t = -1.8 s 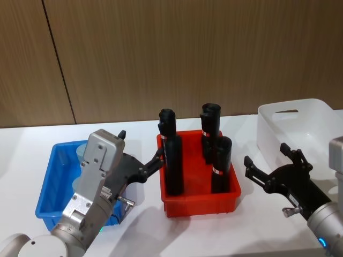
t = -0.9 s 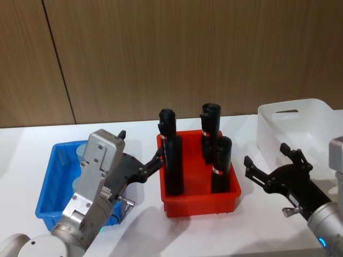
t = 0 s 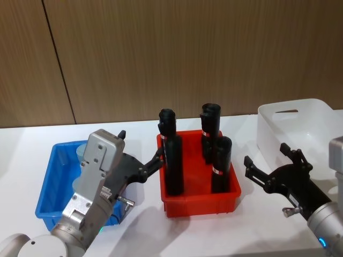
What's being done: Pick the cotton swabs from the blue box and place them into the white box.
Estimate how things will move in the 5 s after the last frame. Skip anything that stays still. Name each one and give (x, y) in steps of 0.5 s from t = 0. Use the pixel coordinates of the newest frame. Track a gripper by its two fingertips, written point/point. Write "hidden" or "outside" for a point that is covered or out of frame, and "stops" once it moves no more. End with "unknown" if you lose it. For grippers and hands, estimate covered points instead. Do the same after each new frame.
cotton swab jar with blue lid: (85, 192) hidden hidden hidden hidden (85, 192) (85, 192) (85, 192) (86, 192) (89, 187) (99, 170)
robot's left gripper: (123, 137)/(158, 153) (112, 140)/(147, 155) (89, 144)/(125, 155) (71, 154)/(106, 159) (60, 164)/(93, 165) (61, 167)/(94, 167) (65, 171)/(96, 171) (68, 180)/(98, 180) (73, 185)/(101, 185) (79, 183)/(99, 184) (85, 160)/(106, 163)

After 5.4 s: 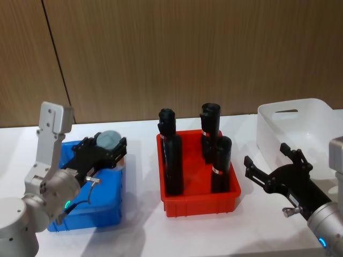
cotton swab jar with blue lid: (111, 150) (139, 139) (164, 128) (178, 122) (187, 116) (189, 115) stops
robot's left gripper: (100, 140)/(122, 145) (129, 126)/(150, 133) (157, 114)/(177, 122) (176, 104)/(195, 113) (182, 101)/(201, 110) (183, 99)/(202, 109) stops
robot's right gripper: (247, 158)/(281, 146) (247, 158)/(281, 146) (247, 158)/(281, 146) (247, 158)/(281, 146) (246, 158)/(280, 146) (238, 159)/(270, 145) (226, 154)/(256, 141) (213, 150)/(242, 137) (199, 145)/(226, 132) (189, 139)/(216, 125) (184, 137)/(211, 124)

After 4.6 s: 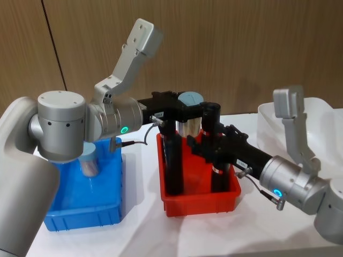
cotton swab jar with blue lid: (190, 115) (190, 115) (190, 115) (190, 115) (190, 115) (190, 114) (192, 108) (193, 105) (205, 107) (236, 107) (271, 107)
robot's right gripper: (188, 138)/(215, 124) (183, 137)/(210, 124) (182, 135)/(208, 123) (180, 132)/(206, 120) (174, 132)/(200, 120) (176, 125)/(193, 118) (178, 119)/(195, 112) (179, 117)/(196, 110) (189, 118)/(206, 111) (218, 116)/(236, 110) (252, 113)/(271, 108)

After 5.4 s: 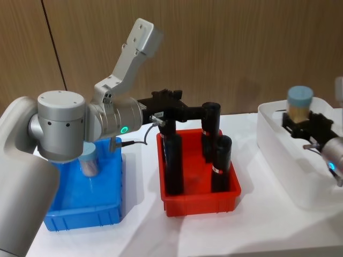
cotton swab jar with blue lid: (299, 107) (320, 116) (321, 150) (331, 175) (334, 179) stops
robot's left gripper: (180, 97)/(207, 111) (180, 97)/(207, 111) (180, 97)/(207, 111) (180, 97)/(207, 111) (180, 97)/(207, 111) (179, 98)/(206, 112) (164, 107)/(192, 123) (146, 119)/(177, 136) (132, 130)/(165, 146) (123, 137)/(158, 153) (123, 136)/(158, 153)
robot's right gripper: (284, 115)/(304, 112) (307, 124)/(327, 123) (313, 131)/(334, 130) (311, 132)/(342, 131) (312, 131)/(342, 129) (311, 131)/(342, 128) (296, 135)/(328, 131) (275, 144)/(307, 136) (254, 154)/(288, 143) (247, 158)/(281, 146) (247, 158)/(281, 146)

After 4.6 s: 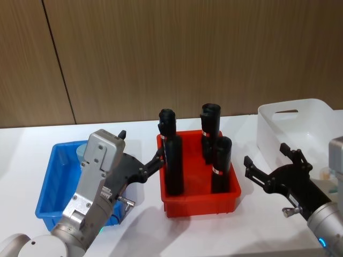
robot's right gripper: (246, 158)/(281, 146) (247, 158)/(281, 146) (247, 158)/(281, 146) (247, 158)/(281, 146) (247, 158)/(281, 146) (247, 158)/(281, 146) (249, 161)/(281, 147) (253, 161)/(280, 149) (243, 161)/(267, 149) (227, 162)/(250, 149) (217, 159)/(240, 147)

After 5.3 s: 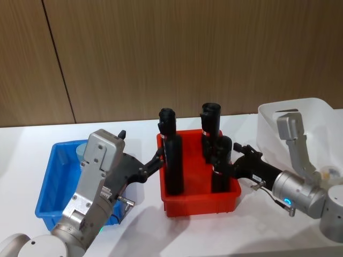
cotton swab jar with blue lid: (334, 179) (334, 179) (334, 179) (334, 179) (334, 179) (334, 179) (334, 181) (334, 185) (333, 188) stops
black garbage bag roll: (221, 164) (219, 164) (218, 164) (223, 150) (243, 122) (273, 102) (287, 108) (290, 128) (293, 149) (296, 149) (297, 149)
robot's right gripper: (212, 158)/(234, 145) (207, 155)/(224, 145) (206, 153)/(217, 146) (212, 138)/(221, 132) (235, 107)/(245, 102) (264, 82)/(275, 77) (300, 82)/(312, 78) (320, 92)/(337, 89) (319, 93)/outside stops

